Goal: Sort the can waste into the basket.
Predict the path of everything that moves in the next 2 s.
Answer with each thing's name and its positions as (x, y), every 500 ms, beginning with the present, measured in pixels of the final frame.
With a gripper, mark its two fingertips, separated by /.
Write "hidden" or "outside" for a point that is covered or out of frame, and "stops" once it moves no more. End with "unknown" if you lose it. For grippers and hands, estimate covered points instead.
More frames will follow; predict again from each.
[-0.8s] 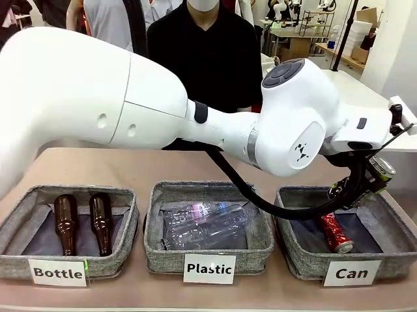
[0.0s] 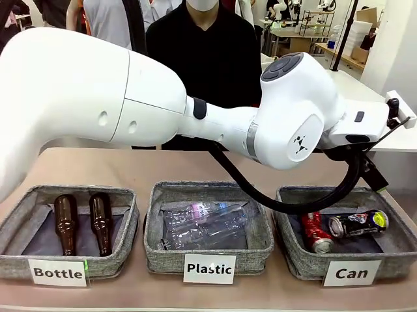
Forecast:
robot's left gripper: (382, 189)/(362, 163) (357, 167)/(333, 147) (249, 115)/(227, 112) (102, 133)/(98, 146) (20, 145)/(34, 161)
robot's right gripper: outside outside (352, 176)/(356, 158) (292, 161)/(296, 136) (294, 143)/(301, 112)

